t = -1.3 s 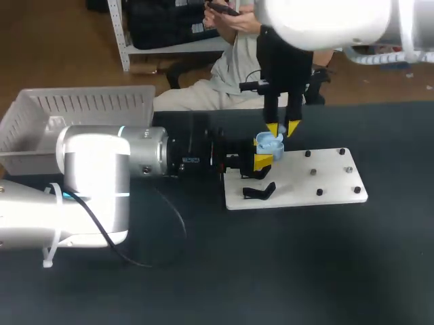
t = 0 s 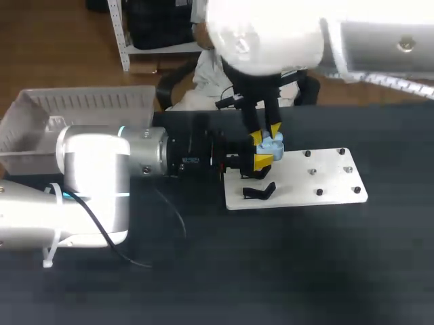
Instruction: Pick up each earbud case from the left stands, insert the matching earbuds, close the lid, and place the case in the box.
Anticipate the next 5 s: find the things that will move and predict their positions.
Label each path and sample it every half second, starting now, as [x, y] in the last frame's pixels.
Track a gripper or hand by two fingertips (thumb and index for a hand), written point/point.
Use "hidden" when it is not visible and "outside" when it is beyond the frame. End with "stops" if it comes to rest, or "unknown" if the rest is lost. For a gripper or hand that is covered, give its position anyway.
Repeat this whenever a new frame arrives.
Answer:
hand on the left: outside outside outside outside outside outside outside outside outside [216, 100]/[197, 108] [199, 101]/[185, 104]
hand on the right: outside outside outside outside outside outside outside outside outside [212, 72]/[216, 95] [228, 64]/[231, 84]
robot's right gripper: [264, 140]/[271, 137] [262, 141]/[270, 138] [262, 142]/[270, 139] [265, 143]/[272, 140] [265, 145]/[273, 142] [264, 143]/[272, 141] [263, 145]/[271, 142] [262, 145]/[270, 142] [263, 147]/[270, 144] [250, 146]/[279, 136] [266, 115]/[314, 114]

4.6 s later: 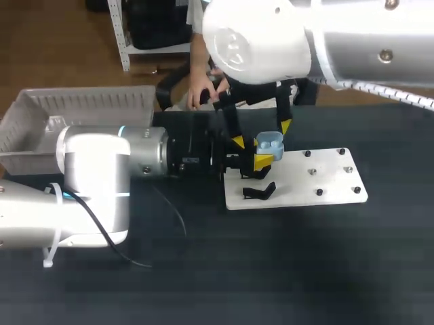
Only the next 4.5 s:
light blue earbud case: [270, 147] [270, 147] [270, 147] [270, 147] [270, 148] [270, 148] [270, 149] [270, 149] [241, 133] [173, 102]
hand on the left: [216, 100]/[197, 108] [195, 101]/[182, 103] [189, 104]/[175, 104] [199, 102]/[178, 106] [200, 100]/[183, 109] [198, 101]/[180, 108] [200, 96]/[181, 99] [203, 92]/[183, 90] stops
hand on the right: [212, 72]/[216, 95] [232, 63]/[235, 81] [240, 76]/[239, 91] [246, 82]/[242, 94] [251, 87]/[247, 98] [249, 104]/[250, 112] outside outside outside outside
robot's left gripper: [271, 149]/[272, 157] [271, 149]/[272, 157] [271, 149]/[272, 157] [271, 149]/[272, 157] [271, 149]/[272, 157] [271, 150]/[272, 158] [271, 150]/[272, 158] [271, 149]/[272, 157] [246, 132]/[247, 140] [174, 94]/[177, 101]
robot's right gripper: [247, 144]/[283, 132] [272, 111]/[319, 115] [279, 121]/[323, 128] [277, 133]/[321, 140] [274, 143]/[319, 148] [276, 144]/[320, 150] [278, 141]/[323, 147] [297, 114]/[345, 124] [313, 125]/[362, 137] [314, 126]/[363, 138]

